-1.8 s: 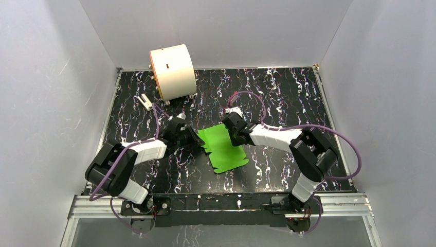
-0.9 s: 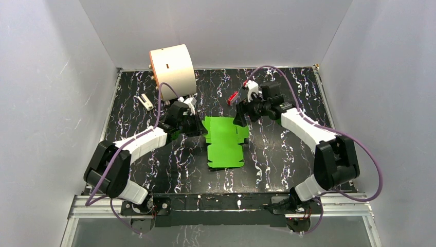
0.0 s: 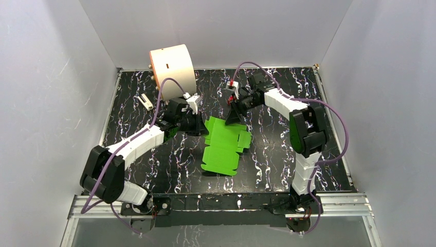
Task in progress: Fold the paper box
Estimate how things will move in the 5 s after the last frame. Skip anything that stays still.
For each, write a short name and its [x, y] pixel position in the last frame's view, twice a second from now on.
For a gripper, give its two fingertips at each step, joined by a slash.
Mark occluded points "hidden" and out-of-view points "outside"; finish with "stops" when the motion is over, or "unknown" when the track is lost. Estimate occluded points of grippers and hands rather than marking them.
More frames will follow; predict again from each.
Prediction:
robot's left gripper: [208, 133]/[209, 133] [207, 130]/[208, 130] [195, 129]/[204, 128] [209, 138]/[215, 135] [209, 143]/[214, 140] [214, 144]/[216, 143] [218, 142]/[219, 141] [219, 142]/[220, 141] [218, 143]/[219, 142] [213, 143]/[215, 142] [215, 146]/[216, 145]
robot's right gripper: [225, 123]/[227, 117] [226, 123]/[226, 123] [228, 125]/[228, 125] [228, 128]/[228, 128] [229, 127]/[229, 127] [228, 124]/[228, 124] [227, 125]/[227, 125] [224, 128]/[224, 128] [223, 134]/[223, 134] [226, 129]/[226, 129] [224, 128]/[224, 128]

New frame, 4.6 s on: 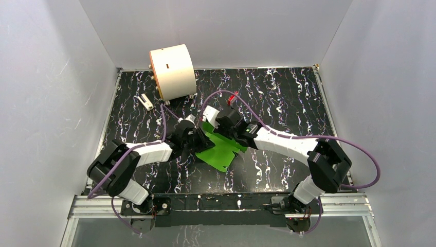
robot's left gripper: [213, 145]/[215, 144] [215, 146]/[216, 145] [216, 147]/[217, 146] [215, 148]/[217, 147] [202, 145]/[205, 143] [180, 131]/[188, 128] [181, 127]/[192, 127] [184, 133]/[195, 131] [189, 139]/[198, 136] [196, 139]/[197, 138] [195, 133]/[196, 133]
robot's right gripper: [225, 127]/[225, 127] [223, 130]/[223, 130] [220, 136]/[220, 136] [221, 137]/[221, 137] [224, 130]/[224, 130] [222, 128]/[222, 128] [217, 132]/[217, 131] [216, 131]/[220, 124] [216, 130]/[221, 122] [213, 130]/[217, 123] [213, 130]/[217, 123]

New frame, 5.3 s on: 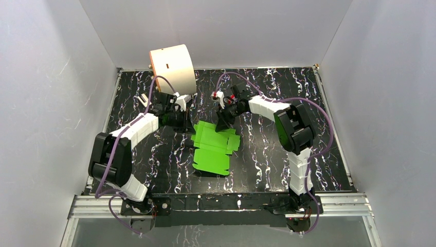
robot's left gripper: [195, 132]/[195, 132] [190, 131]/[194, 131] [190, 121]/[199, 121] [194, 121]/[202, 123] [196, 123]/[201, 126] [192, 125]/[196, 126] [188, 121]/[196, 122] [194, 108]/[204, 109] [204, 117]/[211, 118] [206, 120]/[210, 121] [208, 124]/[211, 124]

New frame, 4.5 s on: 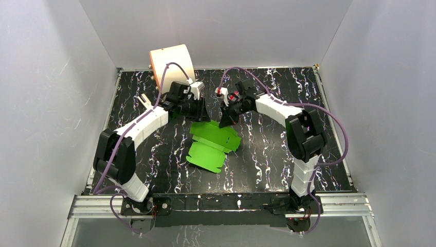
robot's left gripper: [206, 120]/[210, 121] [208, 124]/[211, 124] [192, 130]/[201, 130] [186, 133]/[196, 130] [193, 133]/[196, 132] [193, 136]/[196, 136] [199, 139]/[202, 138] [201, 141]/[203, 140] [195, 136]/[199, 136] [183, 132]/[192, 130] [186, 132]/[195, 131]

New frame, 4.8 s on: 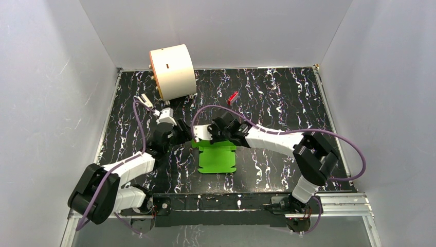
robot's left gripper: [184, 131]/[194, 129] [191, 135]/[198, 134] [196, 131]/[198, 131] [201, 133]/[202, 133] [203, 137]/[205, 137] [204, 140]/[207, 141] [198, 134]/[203, 135] [180, 134]/[186, 133] [188, 138]/[194, 138] [194, 137]/[199, 137] [195, 137]/[200, 138]

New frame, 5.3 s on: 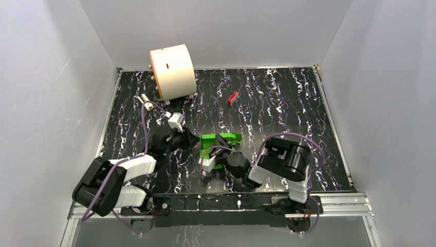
robot's left gripper: [196, 138]/[201, 139] [200, 140]/[204, 141] [201, 140]/[206, 142] [202, 143]/[206, 144] [205, 145]/[209, 147] [203, 144]/[207, 146] [201, 142]/[206, 143] [202, 139]/[205, 140] [201, 136]/[204, 136] stops

